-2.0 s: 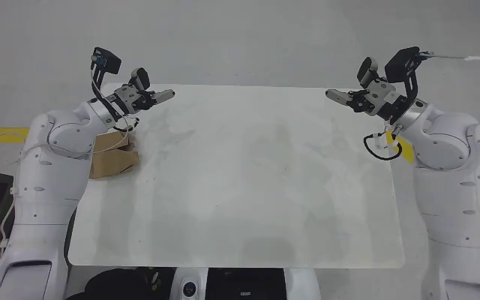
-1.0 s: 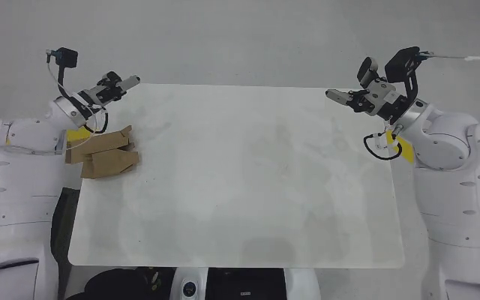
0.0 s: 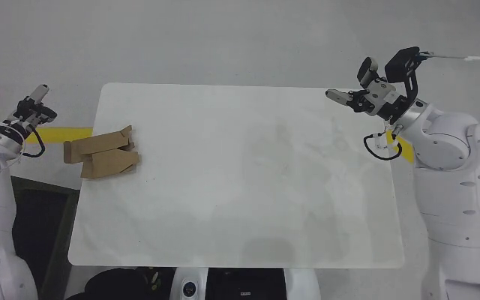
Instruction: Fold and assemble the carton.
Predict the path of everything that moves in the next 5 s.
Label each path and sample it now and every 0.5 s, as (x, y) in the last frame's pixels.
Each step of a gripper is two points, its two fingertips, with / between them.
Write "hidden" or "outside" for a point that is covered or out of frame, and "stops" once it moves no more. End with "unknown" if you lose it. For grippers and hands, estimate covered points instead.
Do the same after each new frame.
brown cardboard carton: (104, 153) (104, 153) (104, 153) (110, 151) (106, 144) (100, 128) (101, 109) (138, 93) (191, 104) (209, 132) (227, 160)
robot's left gripper: (49, 110)/(44, 86) (45, 141)/(43, 114) (63, 158)/(65, 134) (77, 151)/(80, 139) (70, 135)/(70, 135) (62, 119)/(62, 119) (56, 95)/(56, 95) (100, 66)/(100, 66) (168, 72)/(168, 72) (207, 109)/(207, 109) (219, 129)/(219, 129)
robot's right gripper: (326, 95)/(358, 63) (326, 95)/(358, 63) (326, 95)/(358, 63) (326, 95)/(358, 63) (326, 95)/(358, 63) (326, 95)/(358, 63) (326, 95)/(358, 63) (326, 95)/(358, 63) (326, 95)/(358, 63) (324, 98)/(356, 67) (297, 119)/(313, 85)

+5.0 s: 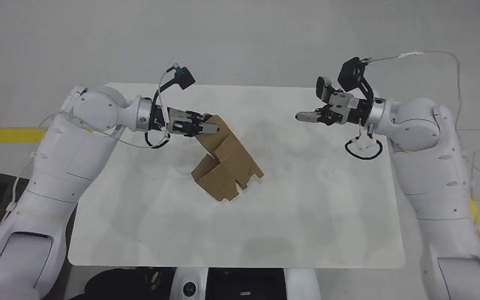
brown cardboard carton: (227, 160) (230, 163) (236, 167) (238, 166) (239, 165) (240, 166) (238, 166) (237, 164) (238, 151) (245, 124) (260, 109)
robot's left gripper: (219, 129)/(219, 129) (225, 130)/(225, 130) (232, 131)/(232, 131) (233, 129)/(233, 130) (234, 131)/(234, 131) (235, 134)/(235, 134) (234, 135)/(234, 135) (233, 129)/(234, 133) (215, 106)/(219, 123) (208, 104)/(220, 106) (218, 118)/(226, 111)
robot's right gripper: (297, 119)/(313, 85) (264, 147)/(267, 112) (252, 163)/(248, 128) (249, 167)/(242, 133) (249, 167)/(242, 133) (246, 165)/(242, 136) (236, 160)/(235, 154) (233, 156)/(233, 156) (237, 136)/(237, 136) (250, 108)/(250, 108) (273, 91)/(273, 91)

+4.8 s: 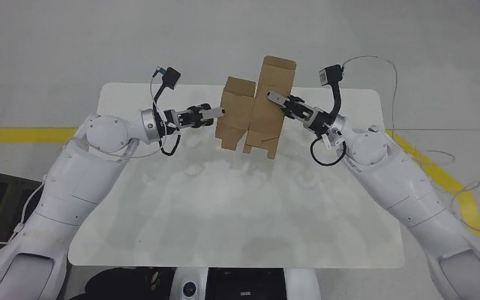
brown cardboard carton: (257, 109) (265, 107) (263, 110) (255, 115) (246, 132) (246, 149) (249, 151) (251, 145) (252, 138) (253, 130) (252, 128)
robot's left gripper: (212, 113)/(223, 111) (229, 121)/(236, 114) (242, 119)/(242, 119) (233, 123)/(234, 122) (220, 134)/(220, 134) (225, 150)/(225, 150) (228, 150)/(228, 150) (226, 150)/(226, 150) (224, 150)/(224, 149) (217, 136)/(222, 117) (215, 132)/(211, 105)
robot's right gripper: (268, 93)/(268, 94) (276, 92)/(276, 92) (276, 93)/(276, 93) (275, 109)/(280, 106) (284, 135)/(289, 126) (282, 151)/(281, 141) (276, 149)/(274, 144) (276, 144)/(274, 141) (276, 141)/(276, 141) (281, 127)/(280, 127) (284, 122)/(284, 122)

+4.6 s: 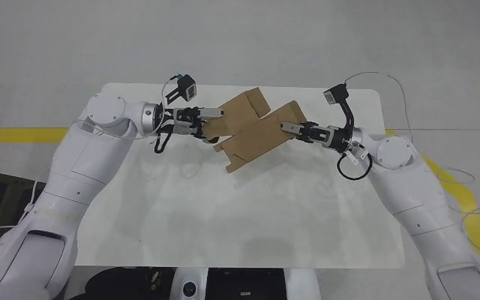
brown cardboard carton: (253, 129) (252, 128) (251, 126) (250, 124) (251, 124) (251, 123) (252, 122) (240, 127) (234, 147) (239, 158) (240, 158)
robot's left gripper: (219, 134)/(222, 112) (213, 130)/(207, 102) (212, 122)/(203, 92) (215, 121)/(210, 89) (217, 121)/(217, 94) (220, 114)/(222, 107) (221, 114)/(221, 114) (217, 110)/(217, 110) (222, 136)/(222, 136) (229, 146)/(229, 146) (228, 147)/(229, 147)
robot's right gripper: (280, 125)/(280, 125) (283, 123)/(283, 123) (275, 124)/(275, 124) (276, 121)/(276, 121) (277, 120)/(277, 120) (277, 121)/(277, 121) (278, 121)/(278, 121) (296, 120)/(304, 117) (273, 153)/(272, 138) (256, 152)/(256, 147) (254, 149)/(255, 146)

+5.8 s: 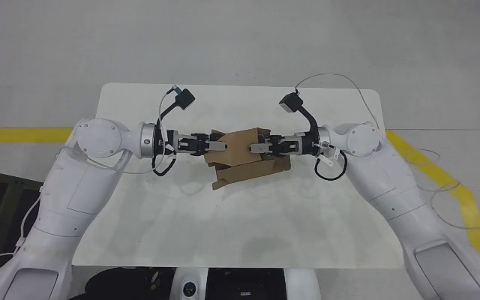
brown cardboard carton: (243, 157) (245, 154) (249, 153) (252, 148) (246, 148) (249, 145) (252, 146) (245, 158) (238, 160) (243, 143) (248, 126)
robot's left gripper: (227, 146)/(227, 146) (229, 148)/(230, 148) (226, 147)/(231, 149) (220, 149)/(222, 156) (232, 144)/(238, 150) (234, 137)/(245, 145) (221, 136)/(232, 138) (221, 134)/(231, 135) (222, 133)/(231, 135) (222, 134)/(231, 137) (226, 140)/(235, 145)
robot's right gripper: (249, 149)/(249, 148) (242, 150)/(241, 149) (244, 148)/(244, 148) (244, 142)/(244, 142) (238, 143)/(238, 143) (239, 141)/(239, 141) (248, 142)/(248, 141) (235, 157)/(235, 157) (231, 155)/(231, 155) (243, 130)/(243, 130) (246, 117)/(246, 117)

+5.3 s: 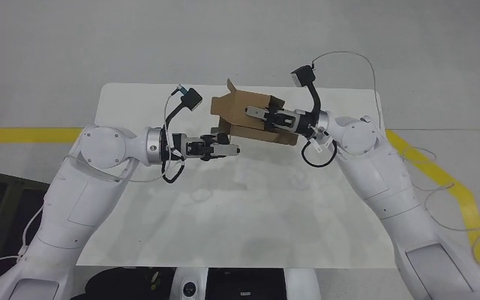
brown cardboard carton: (251, 115) (246, 114) (240, 111) (250, 112) (269, 121) (271, 133) (263, 132) (265, 130) (264, 131) (259, 133) (253, 135)
robot's left gripper: (228, 144)/(238, 150) (231, 146)/(241, 153) (229, 142)/(239, 147) (228, 142)/(239, 147) (207, 125)/(220, 126) (195, 121)/(222, 125) (205, 124)/(235, 136) (206, 129)/(236, 144) (203, 131)/(232, 148) (205, 128)/(233, 144) (205, 125)/(233, 141)
robot's right gripper: (245, 110)/(245, 110) (237, 109)/(237, 109) (231, 113)/(231, 113) (234, 112)/(234, 112) (263, 117)/(263, 117) (267, 128)/(267, 128) (258, 128)/(258, 128) (261, 124)/(261, 124) (259, 125)/(259, 125) (250, 132)/(250, 132) (246, 137)/(246, 137)

